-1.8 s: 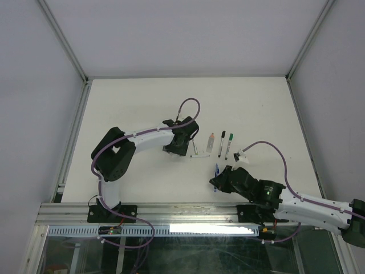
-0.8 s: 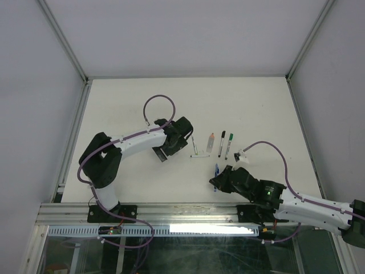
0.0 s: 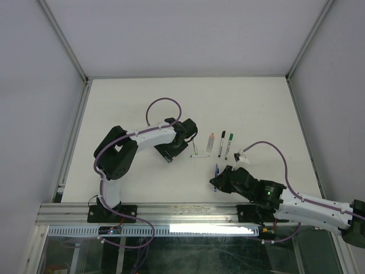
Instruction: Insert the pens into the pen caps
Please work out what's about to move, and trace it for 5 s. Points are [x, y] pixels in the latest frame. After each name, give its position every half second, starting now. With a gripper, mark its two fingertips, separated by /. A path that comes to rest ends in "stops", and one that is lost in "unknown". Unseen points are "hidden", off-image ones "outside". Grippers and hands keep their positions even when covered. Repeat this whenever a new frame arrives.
robot's left gripper: [169, 161]/[179, 152] [171, 158]/[177, 154] [172, 152]/[180, 152] [169, 145]/[180, 151] [166, 139]/[182, 138] [166, 146]/[179, 138] [170, 151]/[179, 144] [171, 149]/[176, 145] [172, 148]/[175, 147] stops

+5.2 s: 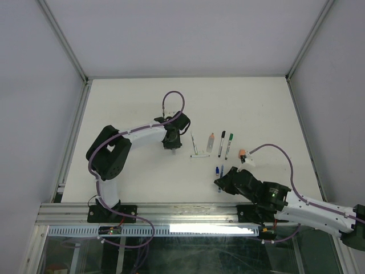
blue pen: [221, 179] [220, 179] [218, 179] [207, 180] [196, 182] [191, 182] [187, 182] [189, 182] [193, 182] [195, 182] [197, 181]
clear pen cap: [173, 151] [173, 152] [173, 153] [177, 156] [181, 160] [182, 161] stops
robot's left gripper: [171, 149]/[175, 148] [171, 151]/[177, 151] [172, 152]/[174, 152] [175, 155]/[177, 155] [179, 160]/[181, 159] [182, 162]/[184, 162] stops
robot's right gripper: [216, 182]/[217, 182] [215, 181]/[216, 182] [215, 182]/[215, 182] [204, 184]/[205, 184] [192, 186]/[193, 186] [184, 187]/[184, 187] [182, 186]/[182, 186] [185, 185]/[185, 185] [188, 187]/[189, 187] [191, 186]/[191, 186] [193, 185]/[194, 185]

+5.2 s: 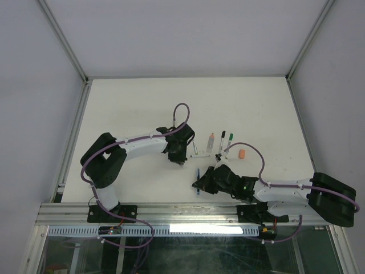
clear pen cap: [181, 164] [181, 164] [181, 164] [181, 164] [180, 164] [182, 163] [185, 162] [184, 162] [180, 164] [183, 165] [189, 166]
robot's left gripper: [181, 163]/[183, 163] [180, 163]/[182, 163] [181, 163]/[182, 163] [180, 163]/[184, 164] [179, 163]/[181, 163] [180, 162]/[181, 163] [184, 161]/[186, 161] [186, 161]/[187, 161] [179, 164]/[181, 164] [185, 163]/[186, 163] [189, 165]/[190, 165]
robot's right gripper: [194, 185]/[194, 185] [194, 186]/[195, 186] [194, 186]/[195, 186] [194, 186]/[195, 186] [194, 186]/[195, 186] [194, 186]/[195, 186] [190, 185]/[191, 186] [186, 187]/[187, 187] [190, 185]/[190, 185] [191, 185]/[192, 185] [192, 182]/[193, 182]

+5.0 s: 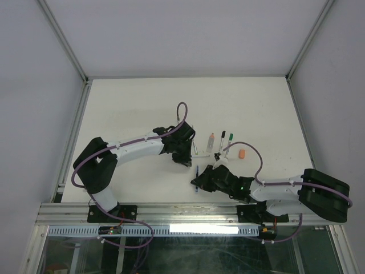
blue pen: [197, 178] [202, 170] [208, 160] [209, 155] [209, 151] [208, 152] [208, 152] [208, 153] [209, 153] stops
clear pen cap: [189, 166] [193, 160] [198, 149] [199, 151] stops
robot's left gripper: [189, 165]/[190, 165] [191, 166]/[192, 166] [198, 148]/[199, 148] [200, 150]/[201, 150] [200, 152]/[201, 152] stops
robot's right gripper: [192, 182]/[193, 182] [195, 174]/[195, 174] [201, 163]/[201, 163] [202, 151]/[203, 151] [203, 153]/[203, 153] [202, 153]/[203, 153] [201, 154]/[202, 154] [202, 155]/[202, 156] [201, 156]/[202, 156] [203, 156]/[204, 156] [204, 155]/[205, 155]

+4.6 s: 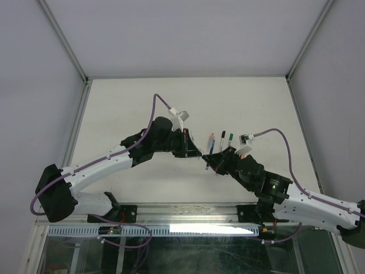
blue pen: [210, 154] [212, 153] [213, 152] [212, 152] [211, 152] [211, 152] [210, 151] [210, 151] [208, 151] [205, 154] [199, 159]
clear pen cap: [200, 154] [200, 153] [201, 151] [201, 151] [201, 152] [201, 152] [201, 152] [201, 152] [200, 152] [197, 148] [193, 139]
robot's left gripper: [200, 154]/[201, 154] [201, 152]/[202, 152] [201, 151]/[202, 151] [202, 151]/[202, 151] [202, 152]/[203, 152] [203, 152]/[204, 152] [203, 152]/[204, 152] [202, 152]/[203, 152] [200, 152]/[203, 152] [201, 152]/[202, 152] [195, 142]/[196, 142]
robot's right gripper: [204, 156]/[204, 156] [205, 156]/[205, 156] [206, 155]/[206, 155] [205, 154]/[205, 154] [205, 155]/[205, 155] [204, 153]/[204, 153] [204, 153]/[204, 153] [202, 153]/[203, 153] [200, 153]/[200, 153] [201, 154]/[201, 154] [203, 164]/[203, 164]

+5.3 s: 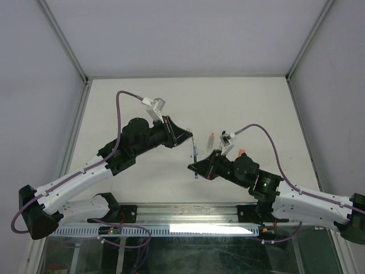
blue pen: [196, 162] [189, 158] [191, 156] [192, 156] [192, 153] [191, 150] [192, 150] [190, 150] [191, 148] [191, 133] [189, 118]
clear pen cap: [189, 134] [190, 131] [192, 132] [192, 132] [192, 131] [192, 128] [192, 129] [191, 130] [191, 128] [188, 113] [187, 99]
robot's left gripper: [190, 133]/[192, 133] [192, 130]/[193, 131] [193, 131]/[195, 131] [194, 132]/[195, 132] [196, 131]/[197, 131] [195, 127]/[196, 127] [195, 128]/[196, 129] [194, 130]/[195, 130] [195, 130]/[196, 130] [192, 115]/[194, 115] [190, 104]/[192, 104]
robot's right gripper: [189, 166]/[189, 166] [182, 163]/[183, 162] [184, 160]/[184, 160] [186, 159]/[186, 159] [187, 156]/[187, 156] [185, 151]/[185, 150] [187, 152]/[187, 151] [184, 151]/[184, 151] [186, 150]/[187, 150] [187, 133]/[187, 133] [185, 119]/[186, 118]

